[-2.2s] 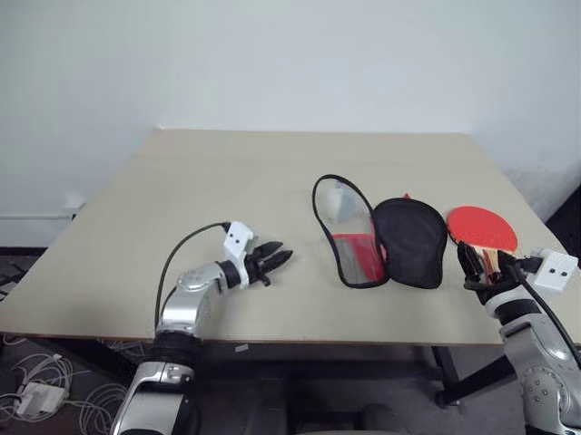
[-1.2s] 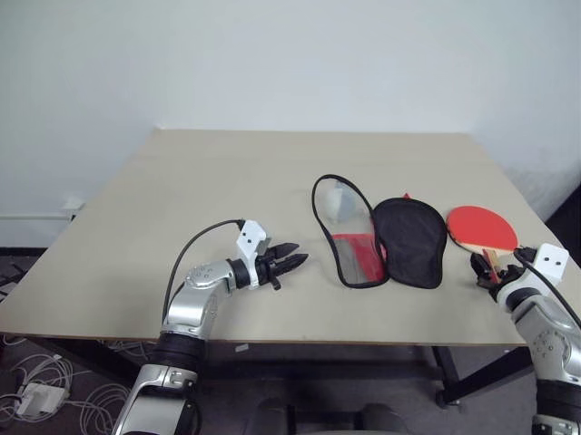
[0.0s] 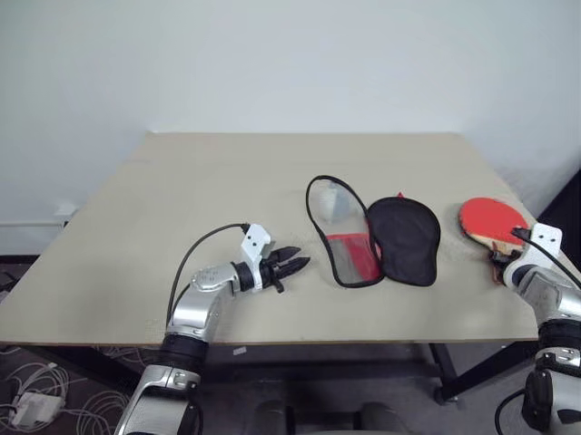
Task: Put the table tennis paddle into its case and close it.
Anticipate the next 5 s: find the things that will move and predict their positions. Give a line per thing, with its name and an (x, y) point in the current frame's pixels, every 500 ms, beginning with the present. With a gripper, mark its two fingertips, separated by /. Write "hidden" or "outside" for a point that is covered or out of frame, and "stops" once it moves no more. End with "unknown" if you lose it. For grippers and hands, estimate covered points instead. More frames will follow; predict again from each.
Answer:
red table tennis paddle: (494, 229) (456, 220) (414, 222) (402, 223) (395, 225) (386, 227) (389, 229) stops
red and black paddle case: (373, 235) (370, 233) (367, 233) (361, 234) (359, 234) (357, 236) (368, 234) (387, 235) (390, 236) stops
left gripper: (301, 248)/(311, 258) (313, 250)/(323, 260) (319, 250)/(328, 260) (318, 251)/(327, 261) (317, 250)/(326, 260) (316, 251)/(325, 261) (327, 241)/(337, 251) (357, 230)/(366, 239) (371, 244)/(379, 251) (385, 257)/(392, 263) (379, 258)/(386, 263)
right gripper: (491, 255)/(503, 260) (450, 244)/(462, 249) (409, 244)/(420, 249) (395, 249)/(407, 253) (386, 253)/(401, 256) (373, 250)/(394, 255) (404, 216)/(444, 226) (455, 188)/(502, 198) (460, 200)/(502, 208) (466, 211)/(502, 217) (441, 229)/(477, 230)

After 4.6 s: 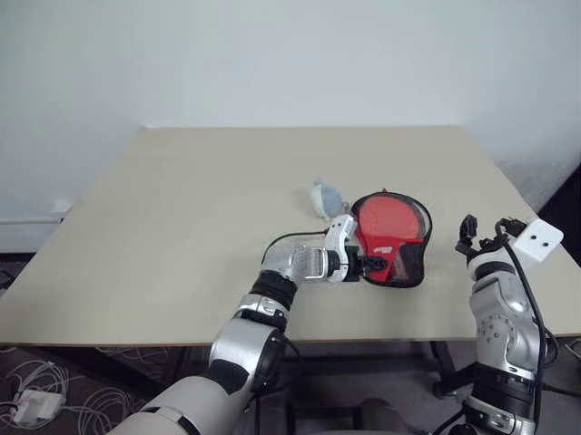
red table tennis paddle: (391, 228) (391, 228) (392, 228) (394, 229) (410, 265) (418, 293) (415, 302) stops
red and black paddle case: (392, 237) (392, 237) (392, 237) (395, 238) (411, 276) (420, 306) (416, 315) stops
blue and white plush keychain: (327, 199) (327, 199) (328, 199) (330, 199) (352, 219) (364, 236) (361, 242) stops
left gripper: (381, 258)/(389, 264) (378, 258)/(386, 263) (376, 257)/(383, 263) (375, 258)/(382, 262) (384, 297)/(391, 304) (389, 326)/(396, 334) (386, 329)/(393, 339) (374, 291)/(384, 310) (395, 290)/(405, 318) (400, 292)/(409, 320) (400, 292)/(410, 319)
right gripper: (469, 214)/(505, 219) (434, 233)/(470, 233) (411, 248)/(448, 244) (439, 244)/(478, 246) (454, 244)/(494, 250) (458, 247)/(497, 253) (461, 250)/(497, 257) (466, 244)/(505, 251) (470, 238)/(510, 244) (464, 232)/(507, 238) (410, 235)/(435, 242)

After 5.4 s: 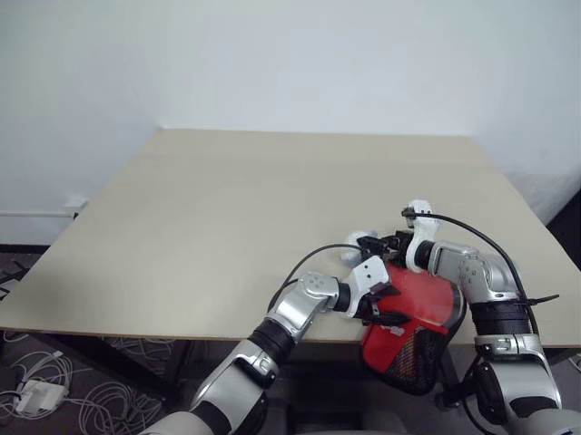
red table tennis paddle: (413, 304) (413, 304) (413, 304) (416, 305) (420, 307) (421, 309) (422, 314) stops
red and black paddle case: (414, 318) (413, 318) (414, 318) (416, 319) (419, 321) (420, 323) (420, 329) stops
blue and white plush keychain: (360, 248) (359, 243) (402, 229) (463, 246) (508, 280) (509, 320) (487, 355) (474, 387) (477, 403) (471, 379) (448, 349)
left gripper: (401, 292)/(411, 319) (401, 292)/(411, 318) (401, 291)/(412, 318) (402, 288)/(413, 314) (405, 287)/(416, 313) (406, 289)/(417, 315) (406, 292)/(417, 317) (407, 294)/(417, 319) (408, 295)/(418, 321) (398, 283)/(409, 305) (382, 264)/(395, 280)
right gripper: (357, 239)/(365, 248) (356, 238)/(363, 243) (401, 229)/(408, 227) (464, 246)/(471, 244) (511, 281)/(519, 281) (513, 321)/(520, 322) (489, 355)/(497, 361) (475, 390)/(486, 397) (481, 408)/(492, 414) (475, 381)/(488, 387) (450, 347)/(467, 354)

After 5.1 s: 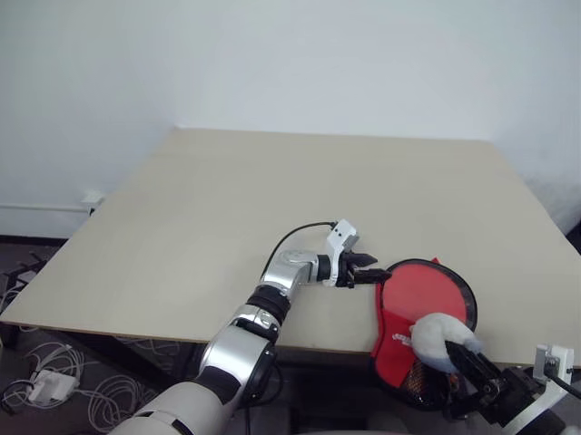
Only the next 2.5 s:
blue and white plush keychain: (443, 343) (446, 335) (449, 332) stops
left gripper: (379, 260)/(392, 275) (379, 260)/(393, 273) (381, 260)/(396, 270) (378, 253)/(392, 264) (341, 258)/(347, 278) (293, 272)/(300, 293)
right gripper: (445, 341)/(463, 347) (432, 320)/(460, 328) (440, 303)/(471, 310) (467, 285)/(497, 290) (489, 283)/(521, 280) (484, 306)/(517, 295)

